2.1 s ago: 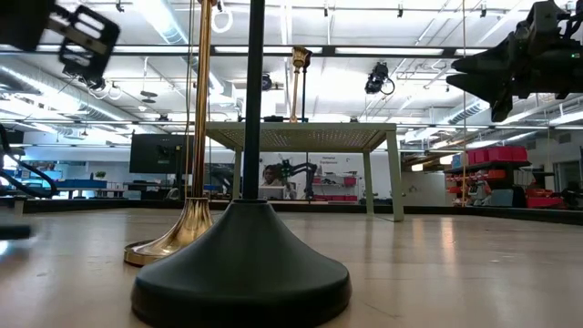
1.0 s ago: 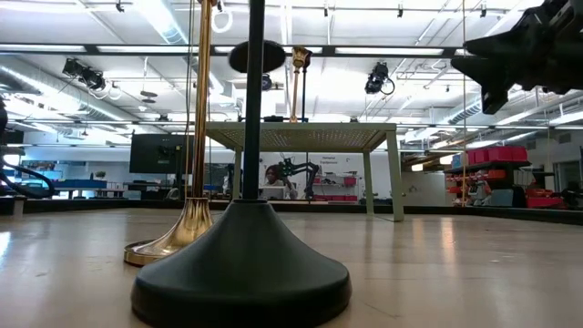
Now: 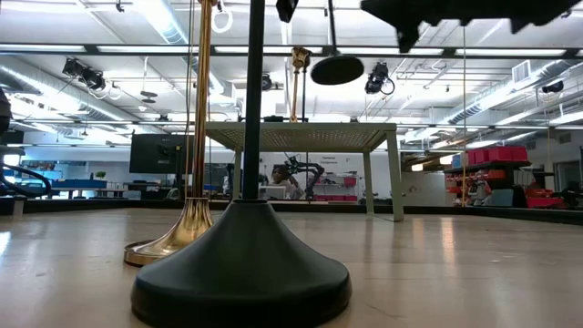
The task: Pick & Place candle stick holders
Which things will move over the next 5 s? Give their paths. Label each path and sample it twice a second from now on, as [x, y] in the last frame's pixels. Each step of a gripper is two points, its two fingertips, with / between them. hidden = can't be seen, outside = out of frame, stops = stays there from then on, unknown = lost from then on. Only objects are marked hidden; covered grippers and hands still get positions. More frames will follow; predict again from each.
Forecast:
black candlestick holder: [332, 16] [329, 23] [327, 26] [328, 25] [328, 25] [342, 32] [349, 52] [347, 77] [342, 92] stops
robot's left gripper: outside outside outside outside outside outside [301, 10]/outside outside stops
robot's right gripper: outside/[362, 5] outside/[329, 11] outside/[335, 8] [317, 2]/[316, 14] [316, 10]/[316, 11] [333, 17]/[333, 17] [342, 46]/[342, 46] [339, 81]/[339, 81] [334, 97]/[334, 97] [336, 99]/[336, 99] [337, 99]/[338, 100]

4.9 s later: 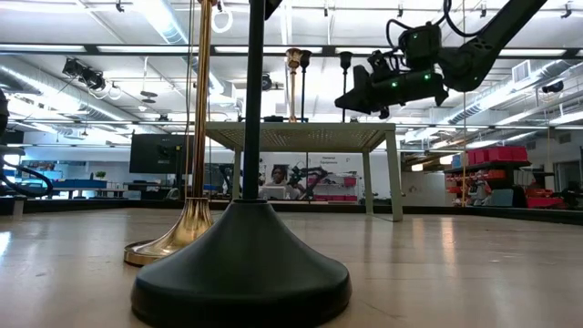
gold candlestick holder: [198, 133] [198, 133] [198, 133] [198, 133] [198, 133] [198, 133] [198, 133] [198, 133] [198, 133] [198, 133] [212, 124]
robot's left gripper: outside outside outside outside outside [182, 32]/[159, 9] [189, 56]/[164, 35] [195, 25]/outside [211, 35]/[188, 11] [214, 55]/[194, 37] [239, 68]/[239, 67]
robot's right gripper: [335, 101]/[336, 102] [349, 83]/[351, 86] [369, 72]/[371, 77] [396, 0]/[387, 15] outside outside outside outside stops

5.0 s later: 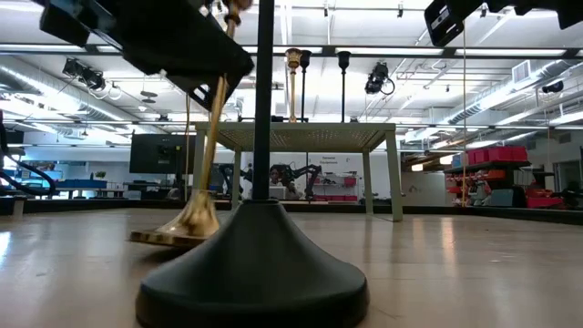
gold candlestick holder: [212, 124] [268, 38] [289, 32] [310, 26] [310, 26] [310, 31] [316, 30] [322, 32] [354, 39] [373, 53] [363, 61]
robot's left gripper: [239, 68]/[239, 67] [282, 6]/[282, 6] outside outside outside [318, 1]/outside [314, 6]/[315, 4] [302, 20]/[302, 17] [280, 36]/[282, 31] stops
robot's right gripper: outside outside/[396, 12] outside/[360, 10] [322, 10]/[322, 21] [300, 17]/[302, 27] [301, 25]/[301, 26] [308, 26]/[308, 26] [312, 25]/[312, 25] [349, 28]/[349, 28] [366, 50]/[366, 50] [348, 66]/[348, 66]

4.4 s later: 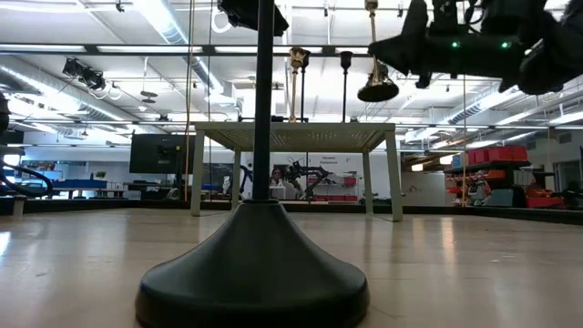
gold candlestick holder: [374, 51] [365, 59] [356, 67] [346, 76] stops
robot's left gripper: [282, 35]/[284, 30] [281, 36]/[284, 31] [278, 40]/[280, 36] [278, 40]/[280, 36] [278, 40]/[280, 36] [278, 40]/[280, 36] [277, 42]/[278, 37] [275, 43]/[276, 38] [239, 39]/[229, 26] [142, 23]/outside outside
robot's right gripper: [368, 47]/[368, 47] [353, 64]/[353, 64] [341, 75]/[341, 75] [341, 80]/[341, 80] [340, 83]/[340, 83] [339, 82]/[341, 85] [339, 78]/[342, 82] [377, 61]/[378, 67] outside/[401, 6] [408, 1]/[399, 14] [399, 12]/[394, 25]

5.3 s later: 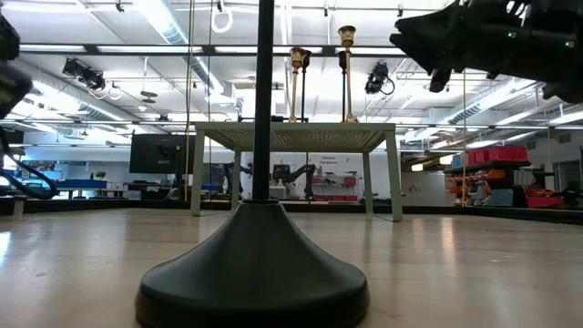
gold candlestick holder: hidden hidden hidden hidden hidden hidden hidden [121, 47] [160, 53] [200, 58] [239, 64]
robot's left gripper: outside outside outside outside outside outside outside outside outside [239, 16]/[239, 15] [262, 50]/[262, 50]
robot's right gripper: [393, 26]/[391, 38] [392, 33]/[391, 44] [392, 33]/[390, 44] [391, 34]/[390, 46] [391, 33]/[390, 45] [392, 30]/[390, 41] [390, 39]/[388, 49] [387, 53]/[385, 63] [386, 61]/[384, 70] [386, 69]/[384, 77] [386, 71]/[384, 79]

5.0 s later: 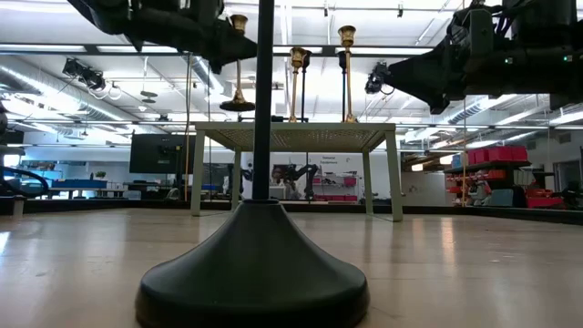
gold candlestick holder: [239, 64] [241, 72] [244, 81] [246, 81] [246, 81] [246, 81] [245, 82] [247, 84] [249, 87] stops
robot's left gripper: [262, 50]/[262, 50] [268, 68]/[268, 68] [268, 68]/[269, 67] [268, 68]/[269, 67] [268, 69]/[268, 68] [268, 68]/[268, 68] [268, 70]/[268, 69] [267, 72]/[268, 69] [263, 77]/[267, 73] [266, 70]/[269, 65] [265, 71]/[270, 64]

